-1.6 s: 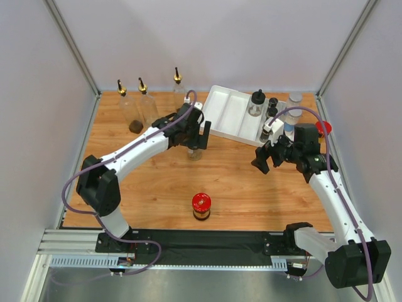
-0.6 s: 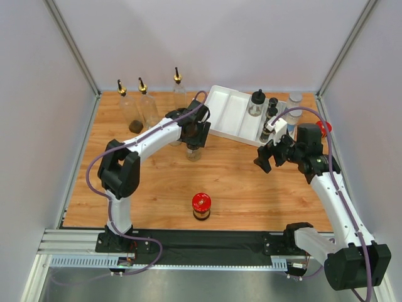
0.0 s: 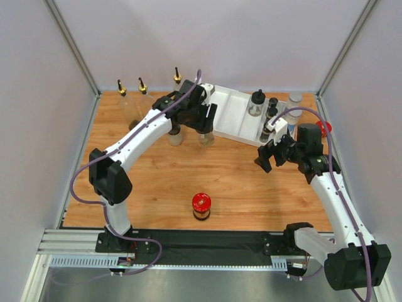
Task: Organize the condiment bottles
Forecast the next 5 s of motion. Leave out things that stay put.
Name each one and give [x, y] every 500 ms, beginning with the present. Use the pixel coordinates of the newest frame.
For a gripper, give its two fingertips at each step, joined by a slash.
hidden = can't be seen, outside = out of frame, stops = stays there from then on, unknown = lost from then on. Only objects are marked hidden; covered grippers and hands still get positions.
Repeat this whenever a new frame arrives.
black-capped jar of brown spice: [205, 135] [218, 129] [232, 123] [249, 118] [249, 122] [249, 125] stops
robot's left gripper: [198, 125]/[212, 130] [210, 115]/[224, 120] [225, 113]/[239, 116] [240, 109]/[253, 111] [240, 114]/[253, 116] [242, 117]/[255, 119] [241, 117]/[256, 120] [242, 116]/[253, 119] [242, 113]/[252, 116] [238, 105]/[255, 112] [201, 96]/[221, 107]
robot's right gripper: [255, 160]/[271, 146] [255, 160]/[271, 146] [256, 160]/[272, 145] [260, 158]/[277, 144] [261, 157]/[279, 143] [261, 157]/[279, 143] [261, 156]/[279, 143] [264, 155]/[282, 142] [264, 155]/[282, 142] [262, 156]/[280, 142] [254, 171]/[264, 152]

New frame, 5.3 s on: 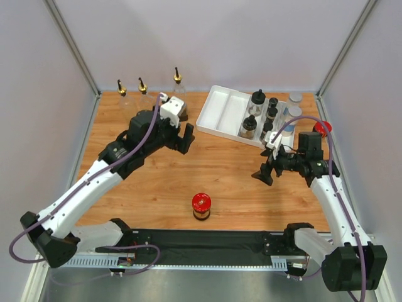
black-capped jar of white powder: hidden [174, 133] [174, 133] [174, 133] [176, 133] [191, 134] [205, 135] [229, 135] [244, 134] [247, 132] [249, 127]
robot's left gripper: [173, 124]/[194, 137] [137, 145]/[160, 155] [122, 153]/[148, 160] [120, 153]/[146, 160] stops
robot's right gripper: [252, 175]/[260, 155] [245, 175]/[247, 152] [204, 143]/[208, 122] [172, 142]/[183, 126] [169, 138]/[184, 124] [167, 133]/[177, 125] [186, 138]/[194, 128] [226, 134]/[235, 125] [243, 130]/[253, 123] [244, 129]/[254, 122] [245, 125]/[255, 117]

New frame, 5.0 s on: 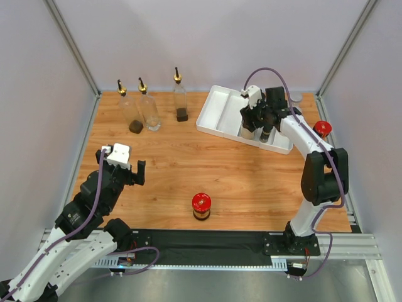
robot's right gripper: [245, 125]/[255, 117] [245, 123]/[254, 116] [245, 126]/[255, 118] [244, 126]/[260, 114] [248, 132]/[264, 117] [240, 162]/[247, 141] [232, 179]/[232, 157] [225, 192]/[221, 168] [218, 197]/[210, 174] [214, 211]/[202, 189] [209, 217]/[198, 195]

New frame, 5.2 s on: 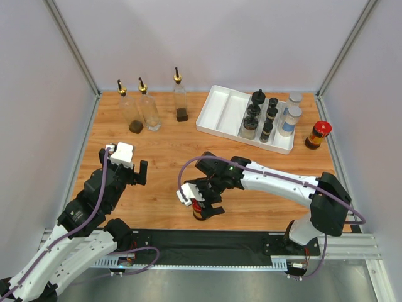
red-lidded sauce jar: [202, 206] [202, 207] [209, 172] [218, 138] [226, 115] [234, 104] [237, 105] stops
robot's left gripper: [122, 154]/[147, 161] [121, 154]/[146, 161] [121, 154]/[146, 161] [121, 154]/[146, 161] [122, 154]/[147, 161] [123, 154]/[148, 161] [124, 154]/[148, 162] [124, 154]/[148, 161] [124, 154]/[148, 161] [127, 154]/[151, 162] [135, 146]/[158, 155]
robot's right gripper: [207, 217]/[196, 197] [203, 215]/[196, 200] [208, 184]/[206, 168] [214, 141]/[219, 128] [224, 110]/[234, 100] [228, 106]/[238, 98] [231, 101]/[245, 90] [230, 92]/[246, 79] [235, 111]/[251, 94] [260, 143]/[278, 127] [287, 155]/[310, 147]

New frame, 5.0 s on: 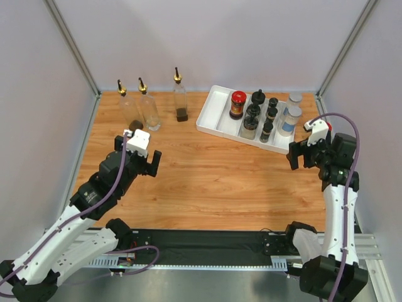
red-lidded sauce jar: [318, 135] [318, 135] [318, 135] [318, 135] [318, 135] [318, 135] [318, 135] [317, 145] [313, 155] [298, 161] [270, 161]
robot's left gripper: [135, 145]/[159, 155] [142, 134]/[166, 144] [141, 131]/[164, 139] [141, 134]/[164, 141] [142, 134]/[165, 142] [142, 134]/[165, 142] [141, 134]/[164, 141] stops
robot's right gripper: [287, 155]/[310, 147] [298, 158]/[321, 153] [300, 160]/[323, 157] [301, 161]/[324, 158] [316, 142]/[339, 142] [315, 129]/[338, 129] [312, 129]/[329, 129] [312, 136]/[327, 136] [308, 150]/[323, 148] [294, 156]/[309, 153] [262, 162]/[273, 153]

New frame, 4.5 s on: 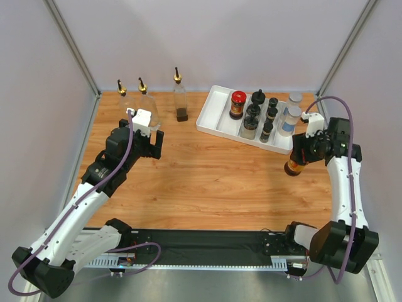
red-lidded sauce jar: [297, 161] [268, 161] [250, 149] [240, 133] [234, 121] stops
robot's right gripper: [292, 156]/[307, 152] [260, 162]/[272, 153] [243, 146]/[254, 136] [235, 130]/[246, 120] [227, 116]/[237, 107] [226, 117]/[236, 109] [224, 115]/[238, 104] [225, 108]/[241, 95] [232, 117]/[249, 101] [250, 139]/[268, 123] [257, 148]/[276, 135]

